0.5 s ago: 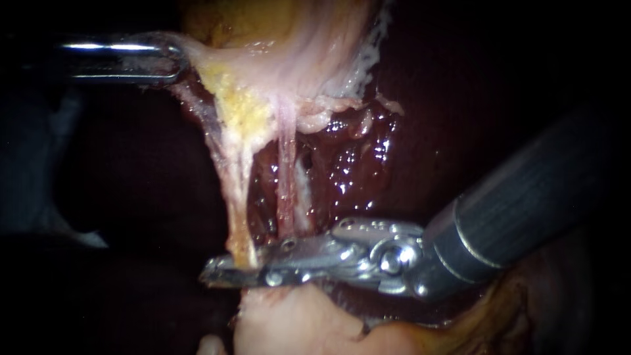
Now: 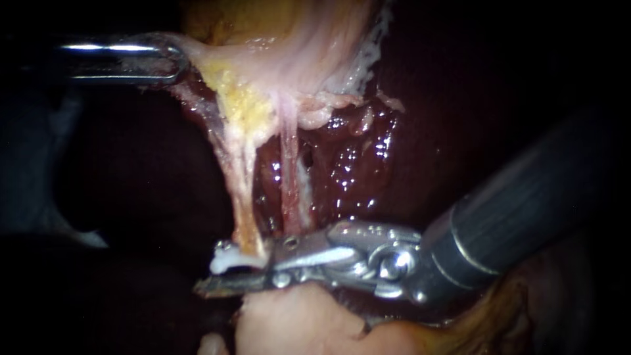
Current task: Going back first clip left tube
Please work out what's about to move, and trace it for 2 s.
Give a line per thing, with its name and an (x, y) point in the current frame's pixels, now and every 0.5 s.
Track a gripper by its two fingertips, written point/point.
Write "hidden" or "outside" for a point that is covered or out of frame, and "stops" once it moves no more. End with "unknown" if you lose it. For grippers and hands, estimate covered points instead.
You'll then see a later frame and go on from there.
white surgical clip: (238, 259) (244, 248) stops
right gripper: (220, 247)/(195, 289) (227, 224)/(207, 277) (290, 199)/(281, 264) (344, 177)/(339, 245) (397, 156)/(397, 226)

